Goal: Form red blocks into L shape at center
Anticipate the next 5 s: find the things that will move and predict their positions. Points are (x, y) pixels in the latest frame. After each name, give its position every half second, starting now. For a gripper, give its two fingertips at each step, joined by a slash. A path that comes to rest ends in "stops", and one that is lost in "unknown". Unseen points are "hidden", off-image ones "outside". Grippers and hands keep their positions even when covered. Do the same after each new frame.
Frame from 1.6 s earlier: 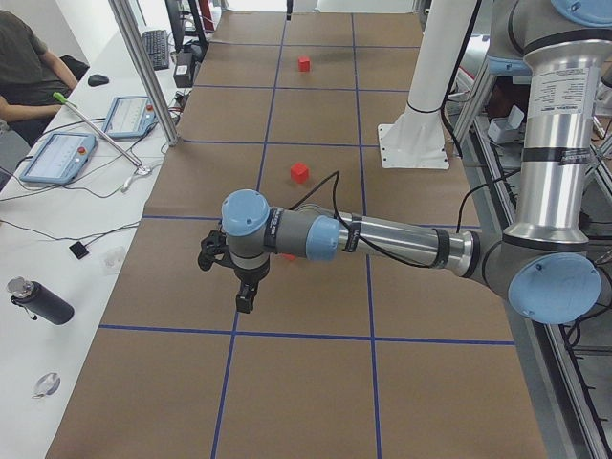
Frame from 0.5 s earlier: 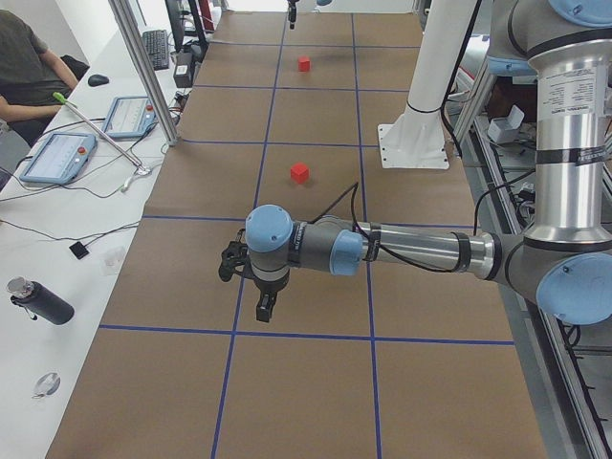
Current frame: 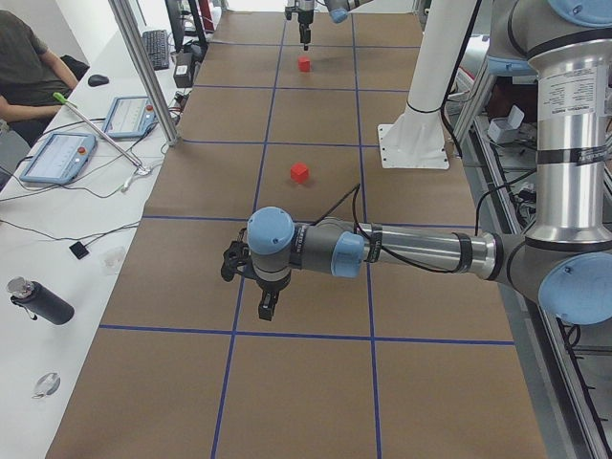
red cube: (304, 64) (304, 64) (304, 65) (297, 72) (292, 82) (296, 109) (299, 125) (302, 132) (303, 135) stops
robot's left gripper: (270, 312)/(280, 279) (269, 312)/(279, 280) (269, 312)/(279, 279) (269, 310)/(279, 277) (268, 304)/(278, 271) (267, 302)/(277, 270) (267, 300)/(278, 268) (268, 301)/(278, 268) (268, 301)/(278, 269) (268, 300)/(278, 268) (268, 262)/(271, 233)
robot's right gripper: (306, 51)/(302, 44) (307, 62)/(303, 54) (306, 67)/(302, 60) (302, 61)/(300, 58) (291, 83)/(291, 80) (294, 115)/(296, 110) (296, 130)/(299, 124) (301, 136)/(303, 130) (302, 142)/(304, 135) (302, 142)/(305, 131) (300, 115)/(303, 106)

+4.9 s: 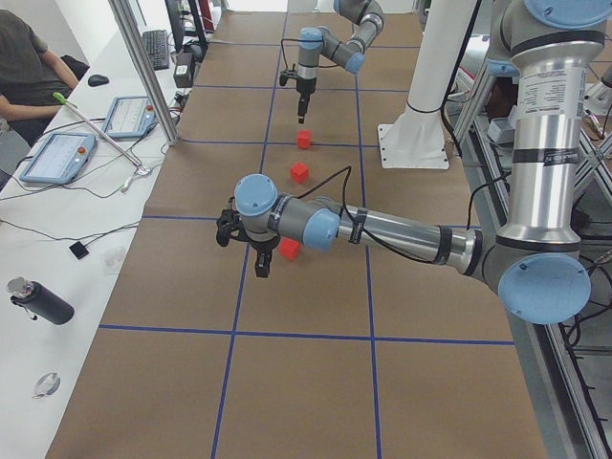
red cube: (299, 173) hidden hidden hidden (299, 173) (299, 173) (298, 173) (292, 159) (285, 145) (286, 142) (287, 139)
robot's left gripper: (266, 270)/(271, 240) (278, 219)/(273, 195) (298, 184)/(285, 167) (307, 174)/(292, 160) (311, 175)/(296, 161) (309, 175)/(295, 162) (304, 179)/(292, 168) (301, 177)/(292, 169) (284, 152)/(281, 141) (269, 139)/(271, 129) (275, 139)/(278, 131)
robot's right gripper: (300, 122)/(303, 113) (296, 87)/(299, 79) (294, 82)/(296, 73) stops

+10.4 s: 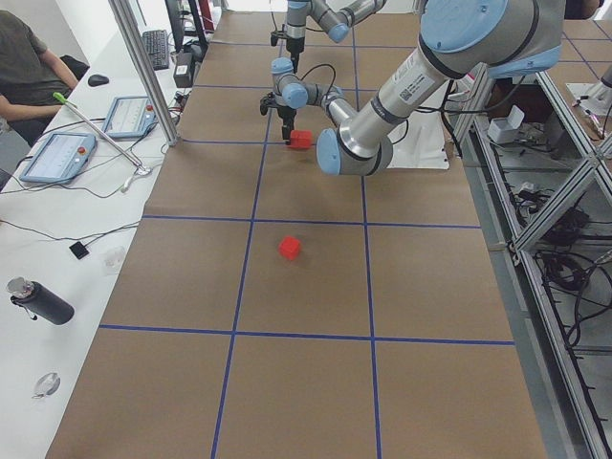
red cube: (290, 248) (290, 248) (290, 248) (290, 248) (290, 248) (290, 248) (290, 248) (290, 248) (287, 235) (283, 221) (281, 204)
robot's left gripper: (288, 143)/(291, 130) (282, 145)/(285, 130) (285, 185)/(288, 167) (279, 231)/(290, 212) (276, 244)/(291, 226) (275, 247)/(289, 229) (277, 250)/(291, 233) (280, 252)/(292, 237) (282, 247)/(290, 237) (279, 234)/(285, 223) (279, 203)/(276, 193)

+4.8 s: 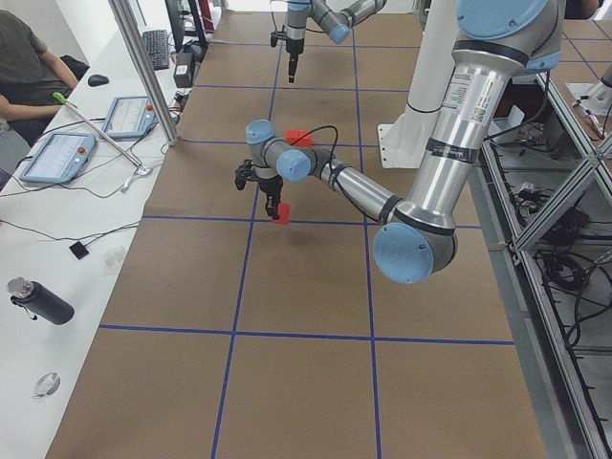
red cube: (281, 213) (281, 191) (281, 169) (282, 151) (286, 147) (287, 146) stops
robot's left gripper: (276, 219)/(279, 207) (284, 183)/(277, 176) (283, 164)/(272, 161) (289, 153)/(277, 151) (294, 149)/(282, 148) (296, 146)/(284, 146) stops

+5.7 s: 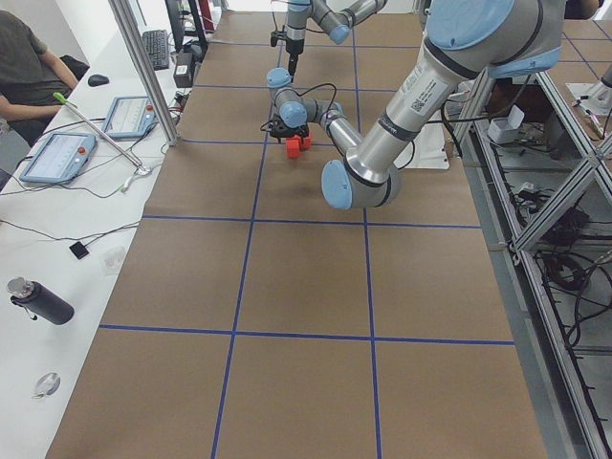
robot's left gripper: (302, 144)/(281, 143) (308, 153)/(287, 152) (315, 154)/(294, 154) (317, 154)/(296, 153) (317, 153)/(297, 152) (317, 153)/(296, 152) (316, 153)/(296, 153) (316, 153)/(295, 152) (315, 150)/(294, 149) (314, 153)/(293, 152) (309, 150)/(288, 148)

